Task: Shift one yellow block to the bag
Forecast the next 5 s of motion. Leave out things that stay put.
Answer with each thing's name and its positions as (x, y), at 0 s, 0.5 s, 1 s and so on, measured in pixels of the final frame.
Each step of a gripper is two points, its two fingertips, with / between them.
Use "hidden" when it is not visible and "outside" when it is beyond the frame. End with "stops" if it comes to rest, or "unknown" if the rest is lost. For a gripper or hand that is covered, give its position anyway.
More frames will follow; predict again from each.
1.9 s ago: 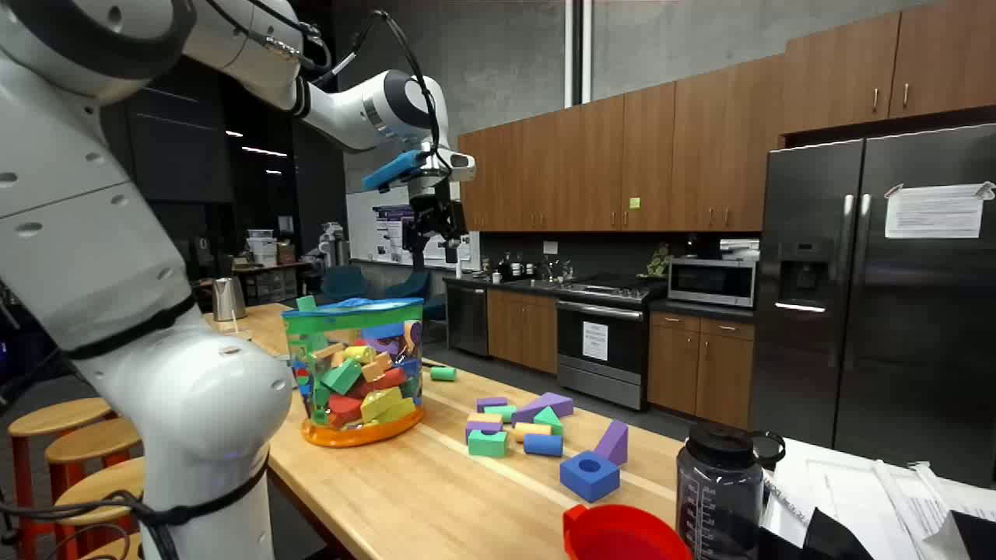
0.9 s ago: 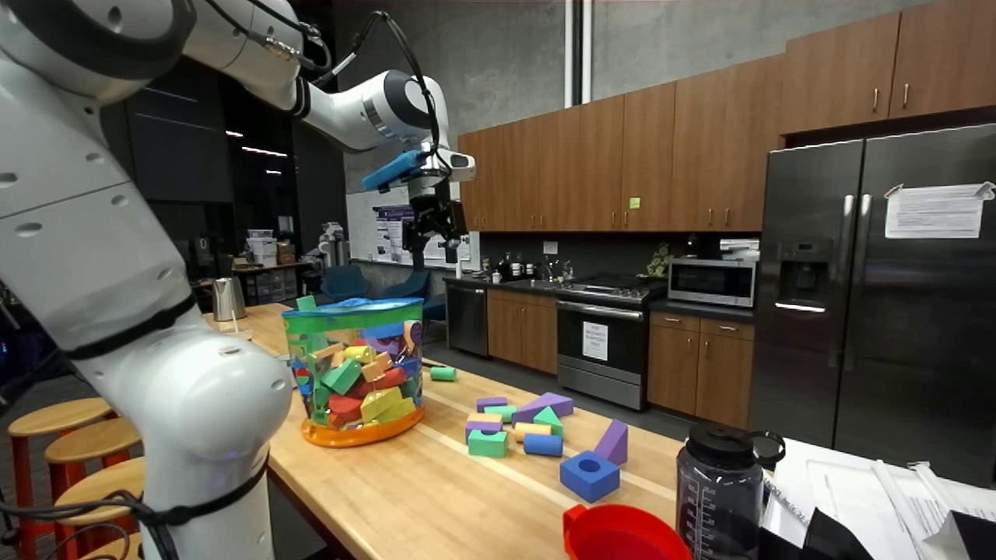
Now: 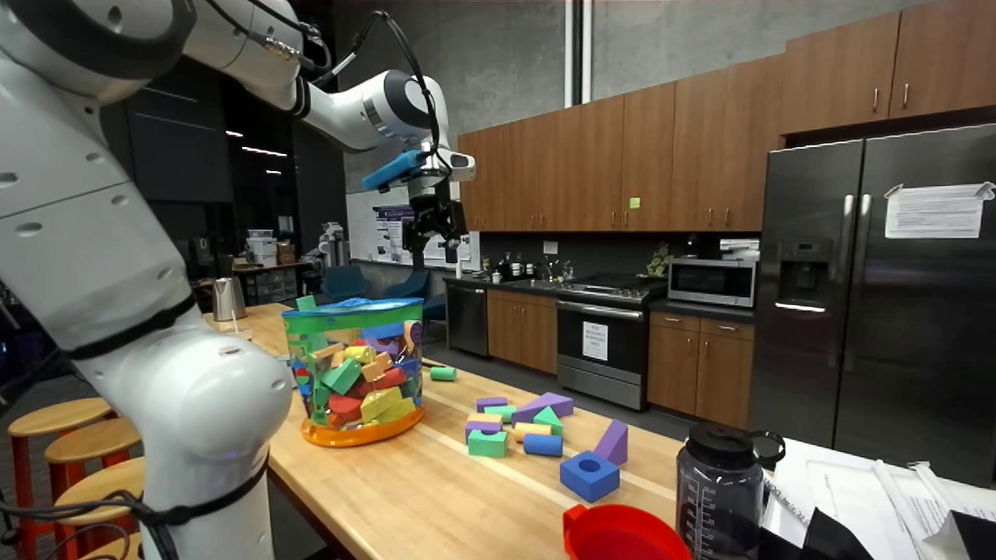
gripper: (452, 265)/(421, 273) (459, 273)/(429, 279) (479, 264)/(449, 267) (478, 265)/(448, 267) (496, 300)/(466, 297) (515, 340)/(485, 334) (514, 335)/(484, 330) (472, 371)/(446, 362) (451, 396)/(427, 385) (465, 392)/(442, 380) (509, 402)/(486, 390)

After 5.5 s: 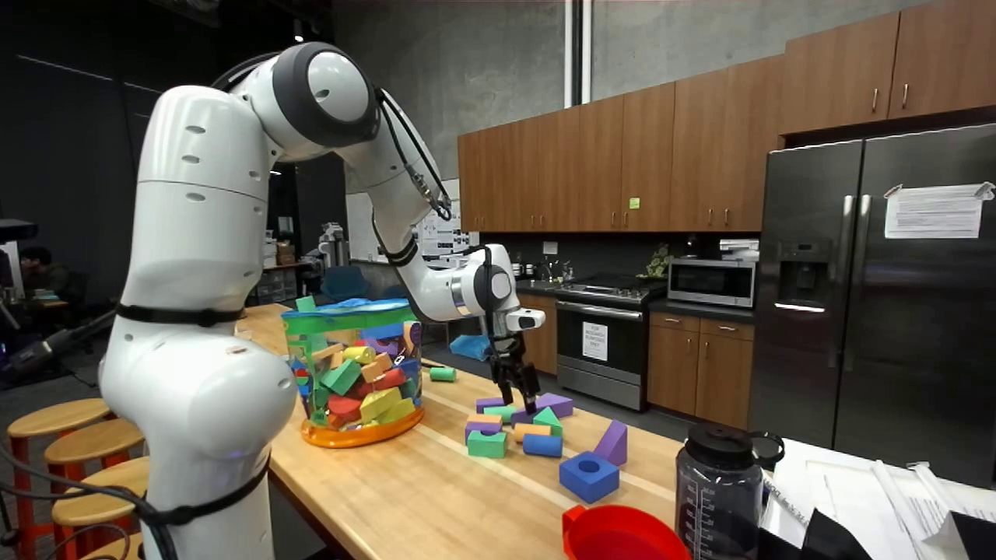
gripper: (531, 413)/(510, 404) (529, 416)/(508, 409) (529, 414)/(508, 408) (513, 419)/(493, 415) (485, 421)/(467, 419) (485, 420)/(467, 418) (477, 425)/(459, 418) (489, 431)/(471, 419) (507, 432)/(489, 419) (519, 434)/(501, 420) (534, 434)/(517, 420)

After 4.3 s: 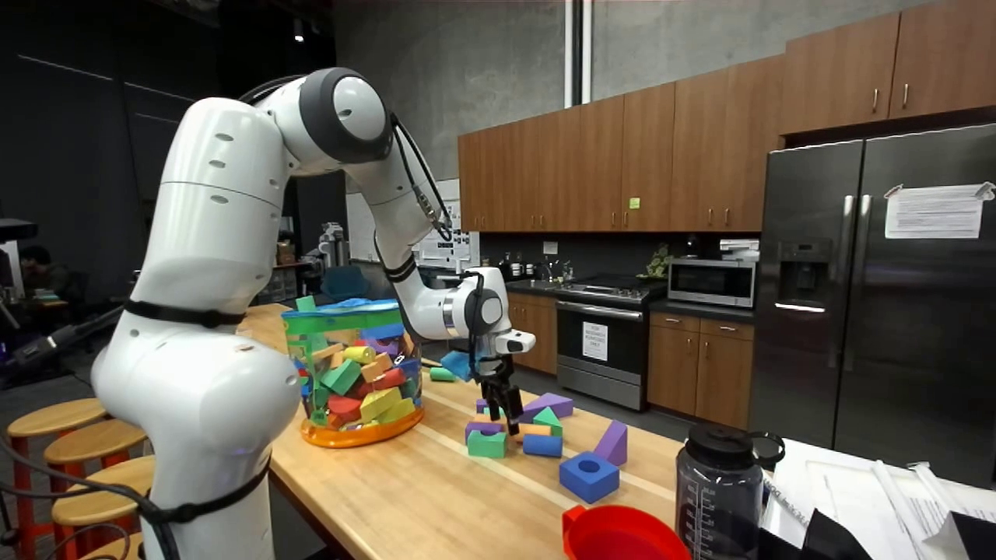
yellow-orange cylinder block: (532, 432) (532, 432) (532, 432) (535, 433) (539, 433) (540, 432) (541, 430) (547, 428) stops
green triangular block: (548, 422) (548, 422) (548, 422) (548, 422) (548, 421) (550, 421) (552, 420) (557, 419) (567, 417) (571, 420) (575, 420)
gripper: (514, 433)/(496, 420) (531, 434)/(514, 421) (533, 434)/(516, 420) (537, 435)/(521, 422) (546, 437)/(530, 424) (535, 430)/(519, 415) (528, 437)/(512, 419) (534, 435)/(519, 416) (549, 429)/(535, 409) (566, 433)/(552, 413) (566, 439)/(557, 427)

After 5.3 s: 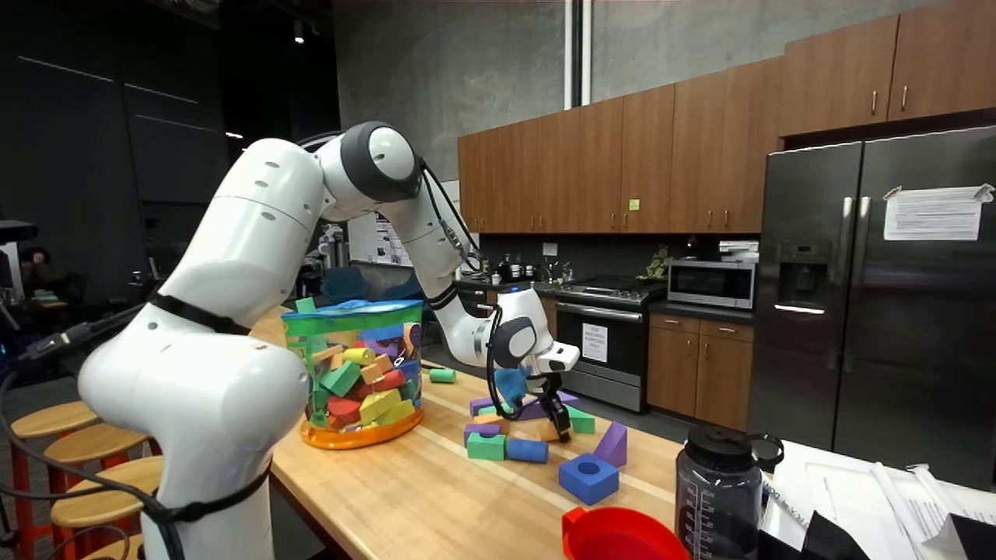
yellow-orange cylinder block: (554, 431) (547, 428) (533, 412) (511, 386) (498, 362) (491, 343) (476, 323) (458, 302) (434, 298) (405, 302) (379, 292)
blue cylinder block: (526, 451) (521, 460) (514, 472) (502, 488) (495, 497) (492, 501) stops
gripper: (565, 437)/(558, 429) (569, 446)/(562, 443) (543, 420)/(535, 418) (522, 392)/(514, 391) (510, 370)/(502, 369) (504, 348)/(496, 347) (490, 331)/(482, 331) (472, 307)/(463, 308) (451, 304)/(440, 305) (422, 308)/(411, 309) (393, 298)/(382, 298)

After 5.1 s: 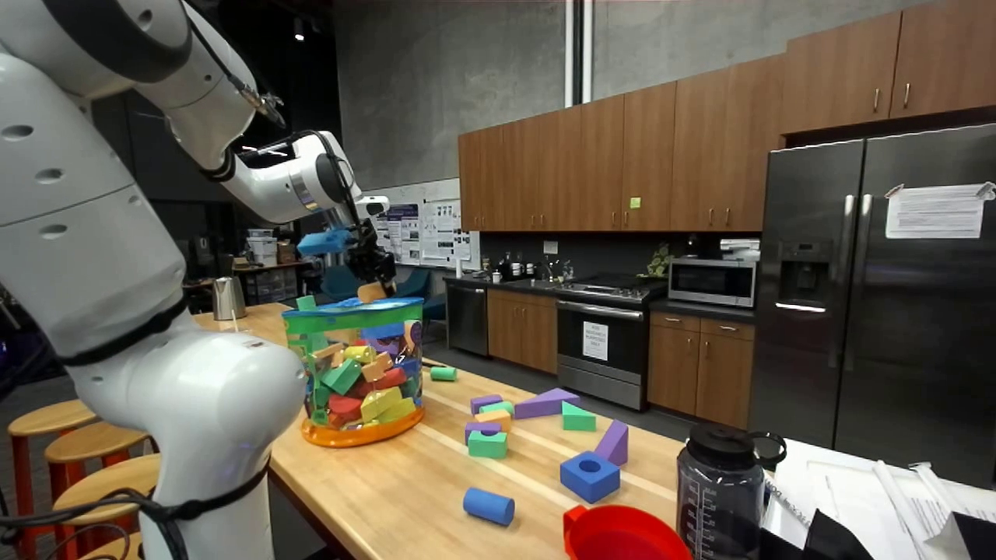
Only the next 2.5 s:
yellow-orange cylinder block: (375, 291) (366, 285) (353, 302) (344, 320) (338, 337) (333, 350)
gripper: (392, 296)/(380, 296) (383, 289)/(372, 286) (365, 305)/(352, 299) (371, 304)/(345, 289) (405, 278)/(380, 259) (487, 282)/(466, 261)

